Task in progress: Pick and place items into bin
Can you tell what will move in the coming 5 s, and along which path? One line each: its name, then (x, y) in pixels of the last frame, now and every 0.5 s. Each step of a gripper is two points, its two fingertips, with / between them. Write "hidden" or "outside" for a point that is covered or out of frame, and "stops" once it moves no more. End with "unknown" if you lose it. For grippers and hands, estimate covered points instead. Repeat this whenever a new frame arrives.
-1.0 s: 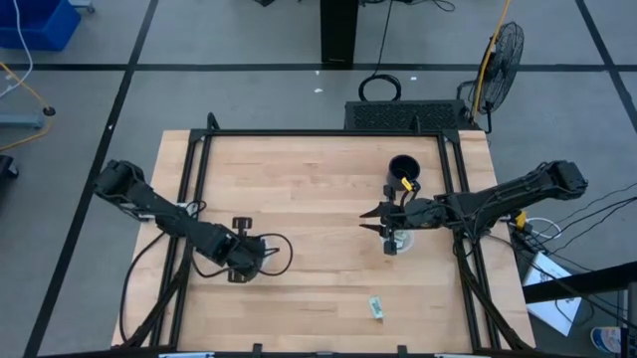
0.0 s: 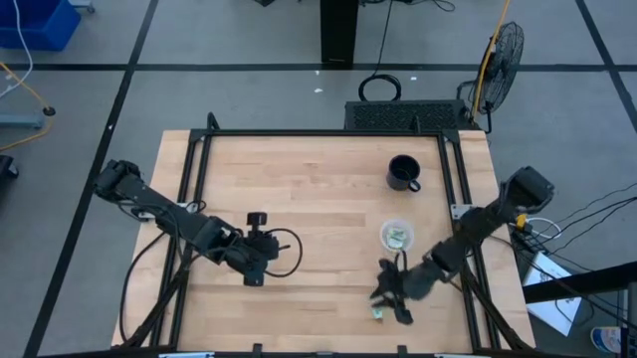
small mint-green packet: (376, 307) (376, 308) (377, 302) (387, 268) (398, 231) stops
robot's left gripper: (277, 244)/(276, 252) (279, 244)/(279, 252) (280, 246)/(280, 254) (282, 246)/(282, 254) (287, 248)/(286, 256) (291, 246)/(291, 254) (250, 189)/(252, 196) (235, 190)/(235, 197) (228, 187)/(227, 194) (241, 193)/(241, 199) (249, 206)/(249, 212)
robot's right gripper: (371, 305)/(369, 298) (373, 309)/(372, 302) (377, 300)/(376, 299) (383, 258)/(383, 257) (394, 232)/(394, 231) (390, 232)/(391, 227) (390, 220)/(390, 214) (404, 217)/(404, 212) (410, 205)/(410, 200) (403, 202)/(404, 198) (401, 205)/(402, 200)

